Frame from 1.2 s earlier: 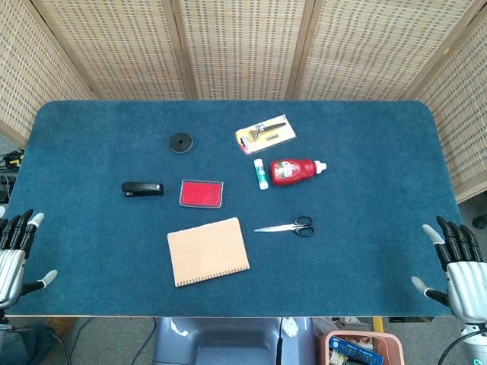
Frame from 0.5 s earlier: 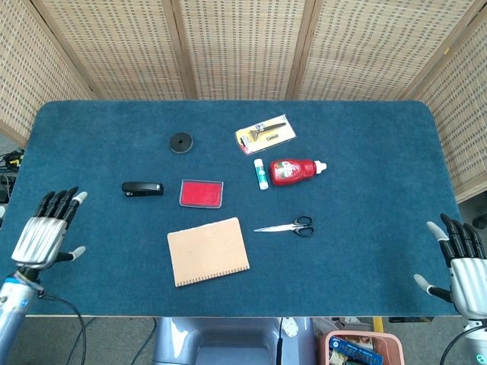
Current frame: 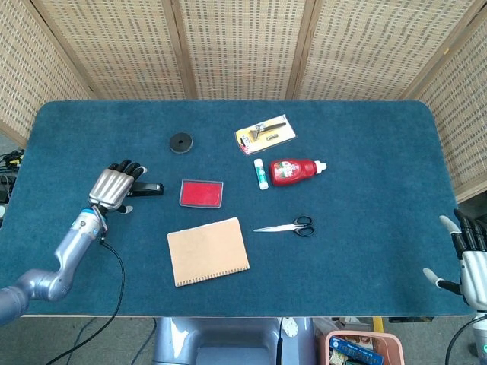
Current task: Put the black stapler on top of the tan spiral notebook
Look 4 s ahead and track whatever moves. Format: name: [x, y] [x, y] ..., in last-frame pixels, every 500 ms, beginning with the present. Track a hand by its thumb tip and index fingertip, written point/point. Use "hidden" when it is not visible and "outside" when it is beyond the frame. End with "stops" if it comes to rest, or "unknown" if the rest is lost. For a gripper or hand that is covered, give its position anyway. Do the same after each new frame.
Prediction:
black stapler: [142, 189] [142, 189] [144, 189] [157, 198] [174, 217] [185, 247] [200, 248] stops
left robot hand: [132, 208]/[145, 169] [143, 201]/[153, 172] [150, 199]/[159, 178] [163, 210]/[171, 193] [183, 232]/[191, 220] [199, 259]/[211, 254] [211, 261]/[228, 253] [190, 250]/[211, 225] [114, 237]/[121, 183]

